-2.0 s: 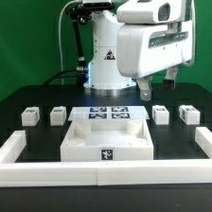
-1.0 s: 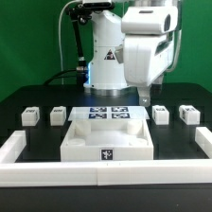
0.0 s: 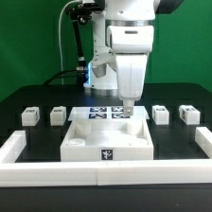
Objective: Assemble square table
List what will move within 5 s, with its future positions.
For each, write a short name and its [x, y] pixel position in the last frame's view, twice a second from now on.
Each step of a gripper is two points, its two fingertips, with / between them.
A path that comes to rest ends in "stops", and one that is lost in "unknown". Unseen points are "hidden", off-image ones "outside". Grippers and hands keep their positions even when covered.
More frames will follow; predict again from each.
white square tabletop: [107, 140] [107, 140] [107, 140] [107, 140] [106, 141] [109, 143] [126, 143] [131, 144] [141, 145] [154, 146] [164, 147]
gripper: [128, 113]/[126, 102] [120, 114]/[120, 103] [114, 123]/[114, 111] [114, 132]/[115, 119] [114, 127]/[114, 124] [114, 126]/[114, 125] [123, 127]/[122, 126] [125, 127]/[125, 126] [148, 130]/[147, 129] [161, 132]/[160, 131] [161, 134]/[159, 129]

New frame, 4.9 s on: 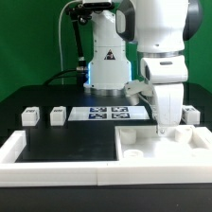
gripper: [161, 133]/[159, 130] [162, 138]/[157, 126] [160, 127]/[159, 117] [164, 109]/[170, 102] [163, 109]/[173, 102] [176, 106]/[201, 101] [178, 106]/[207, 102] [176, 106]/[204, 103] [177, 102]/[204, 100] [176, 100]/[203, 98] [177, 105]/[202, 102]

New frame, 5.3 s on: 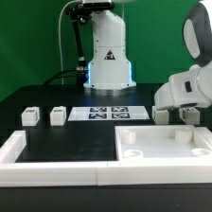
white table leg: [189, 115] [189, 115] [189, 115] [188, 111] [184, 96] [187, 87] [189, 79] [192, 73] [195, 80] [199, 88] [205, 95]
gripper: [178, 108]/[203, 105] [177, 114]/[202, 111] [181, 114]/[197, 112] [184, 114]/[195, 112] [176, 89]/[187, 87] [176, 86]/[188, 85] [179, 73]/[193, 71] [182, 74]/[196, 72] [189, 79]/[204, 76] [192, 89]/[207, 87] [200, 98]/outside

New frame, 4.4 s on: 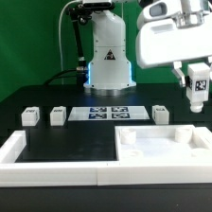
white table leg: [198, 86] [204, 93] [208, 101] [205, 108] [200, 120] [202, 125] [203, 131] [203, 133] stops
gripper: [189, 86]/[204, 84] [200, 98]/outside [200, 99]/outside [194, 107]/[210, 105] [190, 119]/[206, 117] [193, 124]/[209, 121] [194, 128]/[210, 126] [194, 132]/[210, 130] [185, 134]/outside [185, 126]/outside [184, 114]/outside

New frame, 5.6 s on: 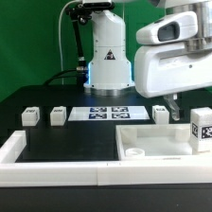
gripper: [183, 118]/outside [188, 121]/outside [197, 121]/outside [195, 121]/outside [193, 119]/outside [197, 119]/outside [190, 118]/outside [188, 120]/outside [195, 120]/outside [190, 124]/outside [198, 122]/outside

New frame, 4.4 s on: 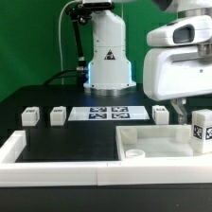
gripper: [189, 123]/outside [195, 123]/outside [198, 122]/outside [195, 121]/outside [195, 121]/outside [195, 121]/[210, 123] [184, 121]/outside [186, 123]/outside [189, 124]/outside [194, 124]/outside [198, 123]/outside

